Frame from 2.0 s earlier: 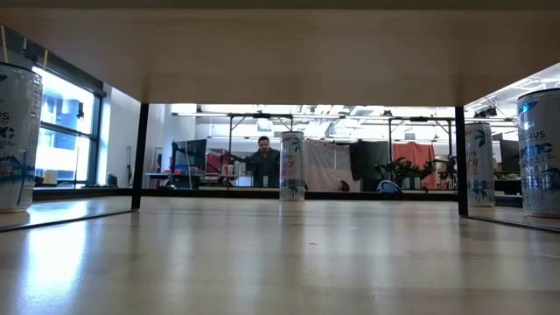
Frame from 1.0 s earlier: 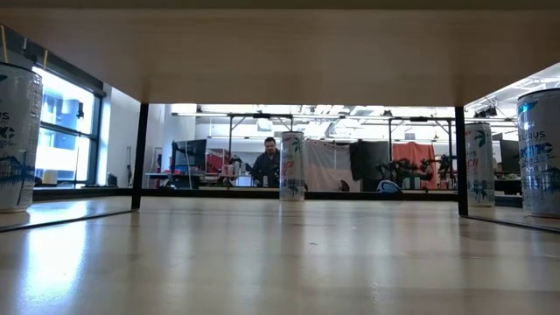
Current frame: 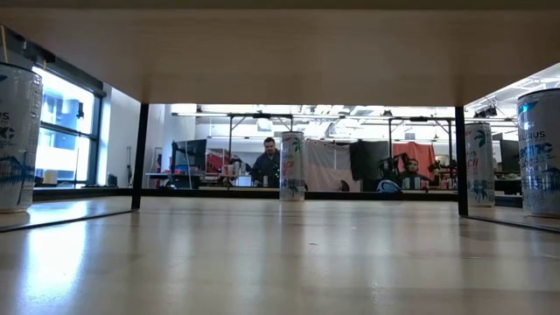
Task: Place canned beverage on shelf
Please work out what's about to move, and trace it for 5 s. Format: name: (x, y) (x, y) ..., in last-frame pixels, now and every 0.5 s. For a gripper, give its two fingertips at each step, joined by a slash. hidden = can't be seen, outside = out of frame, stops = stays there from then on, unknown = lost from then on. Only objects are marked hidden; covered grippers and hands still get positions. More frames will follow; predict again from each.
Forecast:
white and blue beverage can: (5, 138) (5, 138) (5, 138) (3, 106) hidden hidden hidden hidden hidden hidden hidden
black gripper: outside (33, 96)/(0, 92) (28, 105)/(0, 101) (24, 76)/(0, 71) outside outside outside outside outside outside outside

